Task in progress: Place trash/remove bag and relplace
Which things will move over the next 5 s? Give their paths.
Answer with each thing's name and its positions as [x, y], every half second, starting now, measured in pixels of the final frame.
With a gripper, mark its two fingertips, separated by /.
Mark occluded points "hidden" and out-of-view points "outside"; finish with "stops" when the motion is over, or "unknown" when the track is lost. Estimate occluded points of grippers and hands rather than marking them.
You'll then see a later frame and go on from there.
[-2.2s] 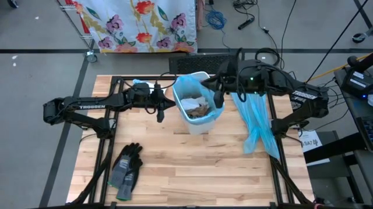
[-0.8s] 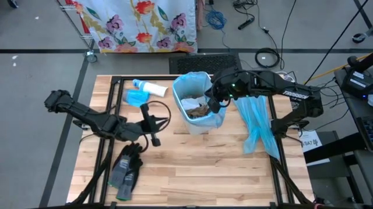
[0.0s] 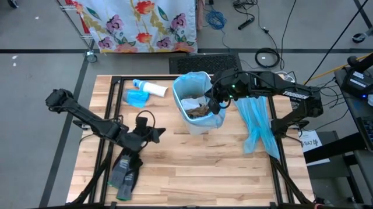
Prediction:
robot's left gripper: [165, 129]/[166, 129] [171, 116]/[171, 116] [174, 115]/[175, 116] [179, 113]/[180, 113] [181, 108]/[182, 108] [183, 112]/[183, 112] [177, 111]/[177, 111] [168, 103]/[168, 103] [163, 96]/[163, 96] [164, 87]/[164, 87] [179, 90]/[179, 90]
robot's right gripper: [205, 95]/[205, 95] [205, 96]/[205, 96] [205, 96]/[205, 96] [205, 95]/[205, 95] [205, 96]/[205, 96] [205, 96]/[205, 96] [205, 96]/[205, 96] [203, 95]/[203, 95] [195, 99]/[195, 99] [184, 96]/[184, 96] [181, 94]/[182, 91]

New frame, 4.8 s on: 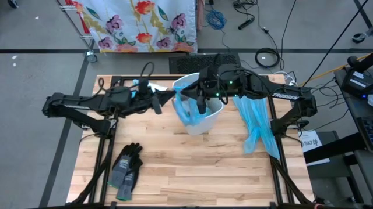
blue trash bag filled with waste: [192, 105] [193, 106] [194, 107] [195, 107] [194, 106] [194, 104] [195, 102] [195, 101] [196, 101] stops
robot's left gripper: [175, 91]/[175, 91] [179, 87]/[179, 87] [180, 89]/[180, 89] [179, 87]/[181, 90] [180, 97]/[181, 102] [175, 86]/[178, 92] [176, 76]/[178, 80] [187, 78]/[187, 79] [197, 82]/[197, 82] [200, 86]/[200, 86] [188, 80]/[188, 80]
robot's right gripper: [181, 92]/[181, 92] [179, 97]/[180, 91] [170, 97]/[170, 95] [174, 98]/[174, 98] [179, 95]/[179, 95] [180, 87]/[180, 87] [180, 78]/[180, 78] [181, 71]/[181, 71] [181, 69]/[181, 69] [189, 59]/[189, 59] [190, 55]/[190, 55]

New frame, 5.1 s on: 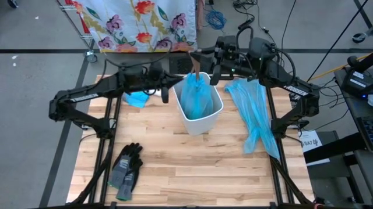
blue trash bag filled with waste: [196, 98] [199, 87] [213, 79] [230, 72] [253, 73] [279, 77] [259, 72] [237, 77] [236, 96] [235, 98] [230, 98]
robot's left gripper: [183, 78]/[183, 78] [158, 74]/[158, 74] [156, 81]/[156, 81] [156, 87]/[156, 87] [156, 89]/[156, 89] [156, 88]/[156, 88] [158, 84]/[158, 84] stops
robot's right gripper: [191, 53]/[191, 52] [204, 18]/[204, 18] outside outside outside outside outside [266, 20]/[266, 20] [242, 66]/[242, 66] [239, 81]/[239, 81] [226, 94]/[226, 94]

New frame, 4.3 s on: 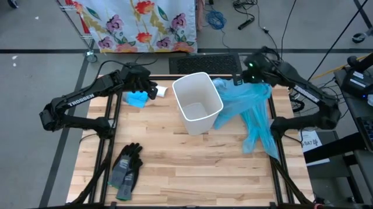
blue trash bag filled with waste: [238, 98] [232, 98] [226, 98] [220, 99] [220, 99] [220, 97] [220, 96] [221, 97] stops
white plastic bin: [198, 103] [194, 103] [191, 104] [187, 105] stops
robot's right gripper: [242, 76]/[242, 76] [231, 90]/[231, 90] [215, 99]/[215, 99] [201, 91]/[201, 91] [205, 96]/[209, 94] [205, 80]/[209, 77] [211, 76]/[215, 71] [209, 73]/[212, 67] [236, 79]/[243, 76] [249, 94]/[256, 92] [247, 94]/[254, 93]

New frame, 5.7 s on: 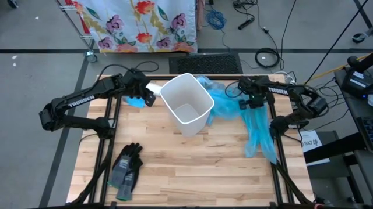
empty blue trash bag: [256, 118] [253, 98] [240, 79] [213, 63] [188, 51] [175, 61] [165, 64] [157, 61] [150, 57] [143, 52] [150, 62]
robot's left gripper: [152, 93]/[152, 93] [144, 90]/[144, 90] [144, 102]/[144, 102] [147, 102]/[147, 102] [147, 104]/[147, 104] [151, 100]/[151, 100] [158, 77]/[158, 77] [155, 55]/[155, 55] [154, 52]/[154, 52] [155, 53]/[155, 53] [156, 59]/[156, 59]
robot's right gripper: [255, 108]/[256, 108] [257, 91]/[257, 91] [236, 51]/[236, 51] [204, 25]/[204, 25] [169, 66]/[169, 66] [174, 78]/[174, 78] [167, 90]/[167, 90] [167, 91]/[167, 91] [157, 82]/[157, 82] [145, 73]/[145, 73] [155, 82]/[155, 82]

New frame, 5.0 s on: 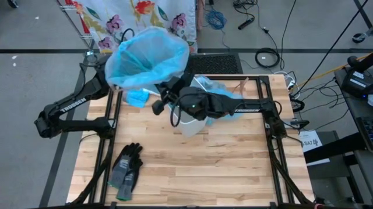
empty blue trash bag: [150, 62] [163, 62] [163, 68] [164, 68] [163, 68] [163, 71] [162, 73] [161, 76] [160, 77] stops
robot's left gripper: [156, 59]/[156, 59] [156, 64]/[156, 64] [156, 64]/[156, 64] [156, 65]/[156, 65] [156, 65]/[156, 65] [156, 68]/[156, 68] [155, 63]/[155, 63] [152, 62]/[152, 62] [152, 62]/[152, 62] [152, 63]/[152, 63] [153, 66]/[153, 66]
robot's right gripper: [155, 82]/[155, 82] [175, 84]/[176, 83] [182, 92]/[187, 87] [210, 98]/[210, 98] [182, 101]/[182, 101] [185, 90]/[185, 90] [172, 86]/[172, 86] [178, 96]/[178, 96] [191, 91]/[191, 91] [187, 76]/[190, 73] [184, 74]/[189, 68]

